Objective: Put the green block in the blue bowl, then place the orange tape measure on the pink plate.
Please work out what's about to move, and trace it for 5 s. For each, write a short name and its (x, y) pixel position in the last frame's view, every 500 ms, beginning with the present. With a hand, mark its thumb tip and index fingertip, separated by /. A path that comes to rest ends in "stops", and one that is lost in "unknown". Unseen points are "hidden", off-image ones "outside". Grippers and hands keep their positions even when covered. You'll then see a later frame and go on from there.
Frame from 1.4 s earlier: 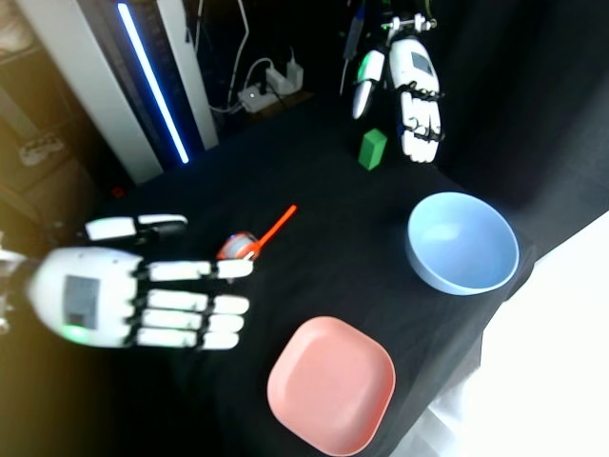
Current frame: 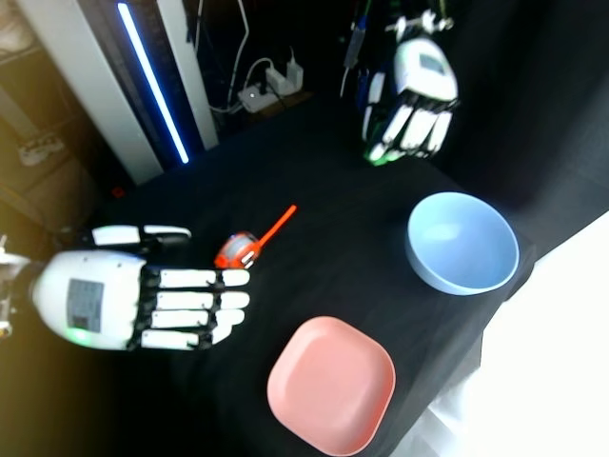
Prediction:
green block: (379, 149) (420, 191) (453, 227) (453, 237) (454, 246) stops
orange tape measure: (240, 250) (240, 250) (240, 250) (240, 250) (240, 250) (240, 250) (240, 250) (226, 245) (294, 307) (339, 353) (363, 382)
left robot hand: (189, 234)/(248, 277) (190, 236)/(249, 277) (192, 235)/(252, 272) (197, 224)/(260, 251) (202, 214)/(269, 231) (215, 218)/(278, 232) (235, 234)/(268, 241) (219, 225)/(257, 236) (292, 280)/(334, 306) (321, 272)/(398, 312) (299, 218)/(406, 265)
right robot hand: (365, 139)/(372, 158) (404, 184)/(415, 204) (428, 212)/(444, 234) (396, 174)/(417, 197) (363, 135)/(390, 161) (353, 119)/(382, 145) (353, 115)/(382, 141) (354, 113)/(384, 139) (357, 113)/(384, 137) (357, 114)/(383, 137) (356, 108)/(389, 132)

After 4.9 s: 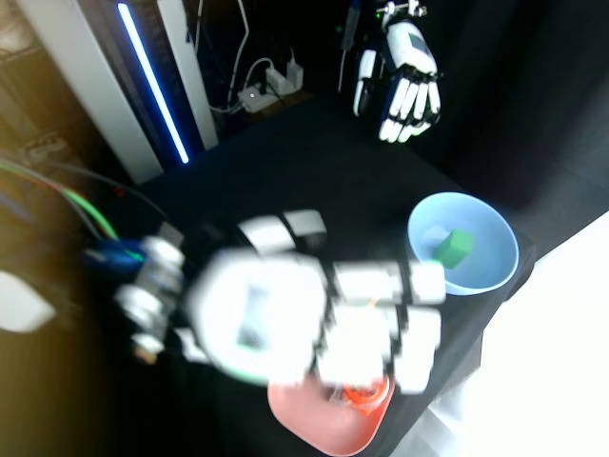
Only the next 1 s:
left robot hand: (322, 231)/(442, 282) (210, 162)/(266, 196) (144, 121)/(161, 144)
right robot hand: (356, 114)/(383, 138) (355, 85)/(416, 109) (355, 68)/(436, 91)

